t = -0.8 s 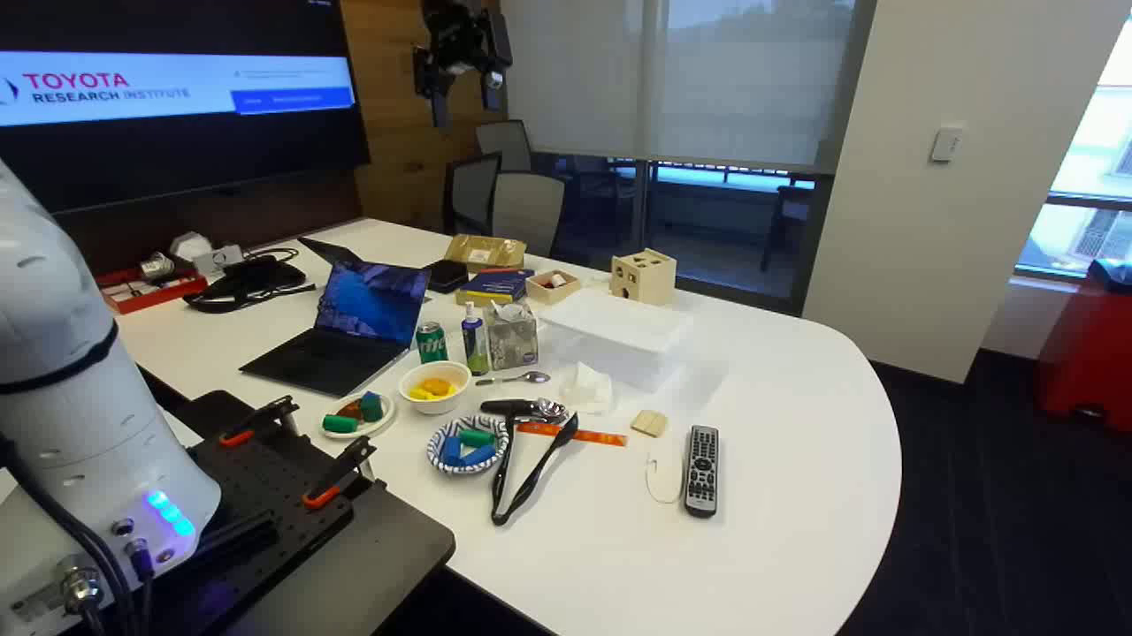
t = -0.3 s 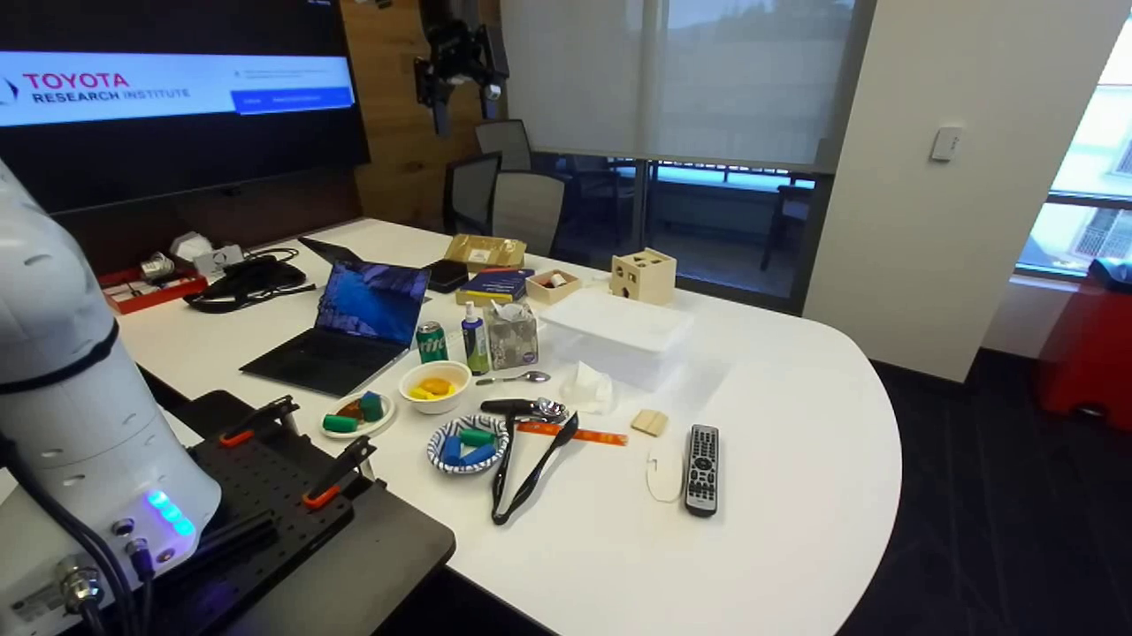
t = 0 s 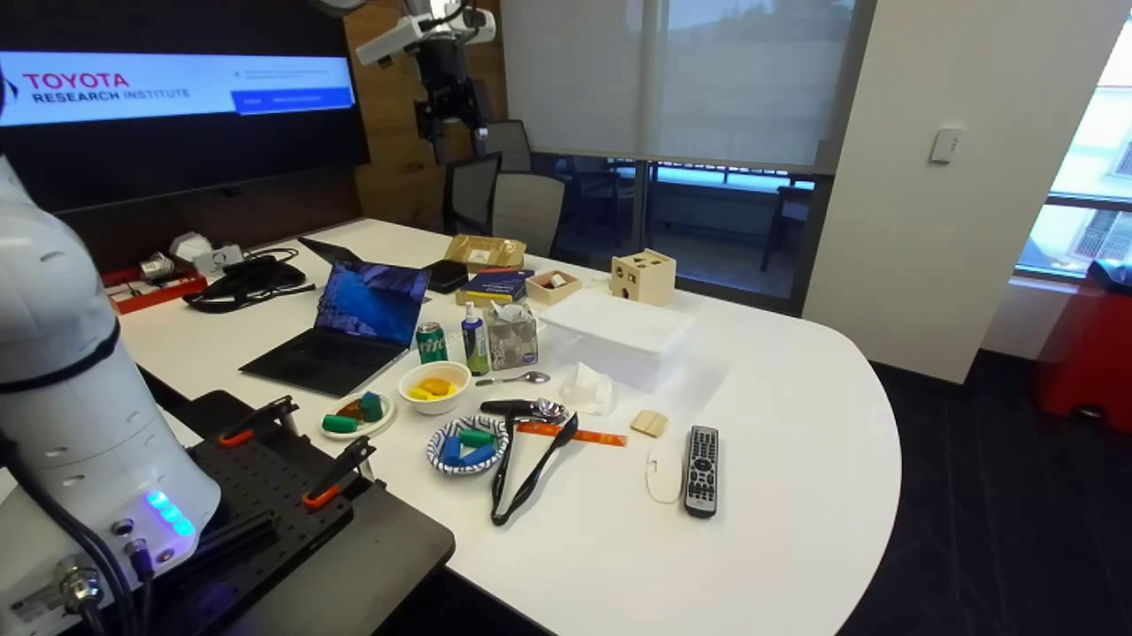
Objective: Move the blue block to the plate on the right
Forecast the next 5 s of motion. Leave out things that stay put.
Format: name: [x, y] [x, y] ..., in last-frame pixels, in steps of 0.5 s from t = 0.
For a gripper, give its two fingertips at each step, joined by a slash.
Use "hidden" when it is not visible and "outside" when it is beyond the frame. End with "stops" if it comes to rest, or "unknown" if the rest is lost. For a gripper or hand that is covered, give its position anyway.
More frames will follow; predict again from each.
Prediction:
gripper: [481, 158]/[445, 165] [445, 239]/[420, 240] [403, 307]/[385, 301] [371, 341]/[357, 329] [355, 365]/[345, 354] [378, 373]/[358, 362] [375, 380]/[349, 369] [371, 391]/[345, 380] [382, 395]/[357, 383] [377, 401]/[361, 393] [374, 398]/[365, 394]

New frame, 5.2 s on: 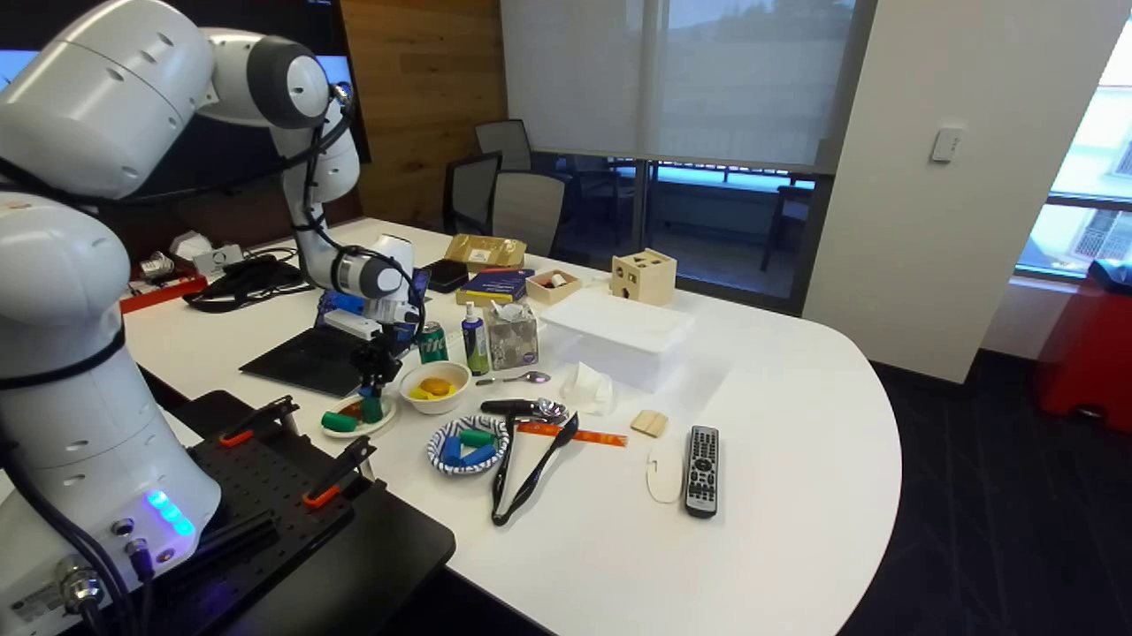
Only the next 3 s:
blue block: [370, 394] [384, 375] [414, 380] [447, 420] [455, 450] stops
gripper: [376, 396]/[367, 392] [389, 378]/[382, 374] [420, 382]/[417, 377] [456, 431]/[458, 423] [461, 459]/[468, 450] [460, 461]/[476, 442] [443, 441]/[466, 412]

